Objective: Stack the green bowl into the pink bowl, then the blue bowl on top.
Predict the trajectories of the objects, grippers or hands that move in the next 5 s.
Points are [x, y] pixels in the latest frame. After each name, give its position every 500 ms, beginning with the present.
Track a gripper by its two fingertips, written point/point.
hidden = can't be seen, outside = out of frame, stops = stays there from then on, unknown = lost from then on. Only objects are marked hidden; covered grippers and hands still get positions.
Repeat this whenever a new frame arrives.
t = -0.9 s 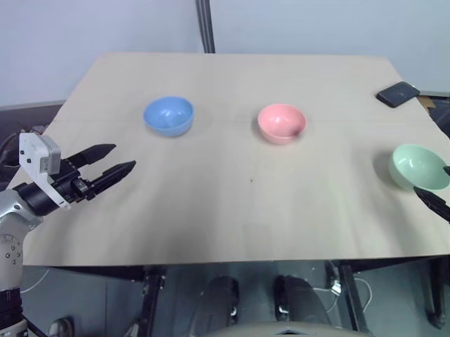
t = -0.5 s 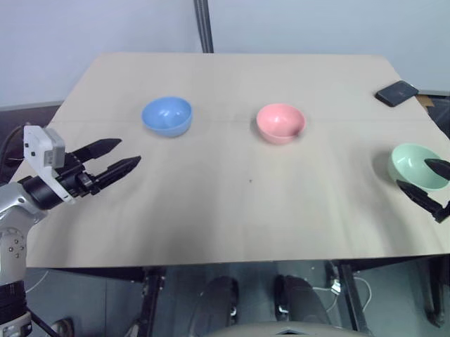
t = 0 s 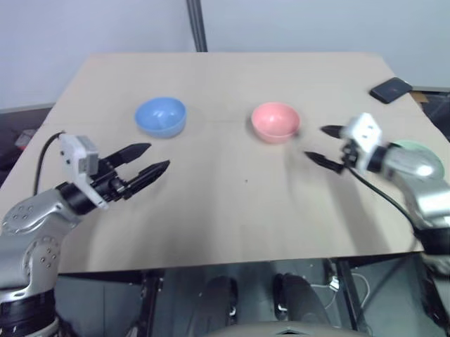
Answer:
pink bowl: [276, 123] [287, 122] [268, 153] [264, 164] [257, 166] [255, 166] [257, 165] [263, 164] stops
green bowl: [414, 164] [418, 164] [415, 162] [422, 166] [417, 163] [418, 160] [353, 140] [262, 157] stops
blue bowl: [159, 117] [159, 117] [159, 117] [165, 114] [160, 116] [159, 117] [160, 116] [167, 114] [166, 114] [163, 112] [181, 105]
left gripper: [151, 145]/[170, 161] [144, 165]/[165, 183] [148, 167]/[169, 185] [167, 172]/[183, 194] [203, 171]/[209, 200] [211, 171]/[215, 201] [202, 169]/[210, 196] [181, 158]/[195, 179] [152, 125]/[173, 140] [166, 117]/[182, 135] [183, 120]/[196, 132]
right gripper: [320, 128]/[304, 152] [282, 141]/[278, 150] [273, 171]/[269, 181] [291, 152]/[285, 177] [383, 148]/[361, 163] [400, 155]/[386, 162] [336, 149]/[330, 154] [257, 160]/[254, 175] [279, 123]/[266, 156] [294, 113]/[275, 144] [314, 111]/[292, 140]

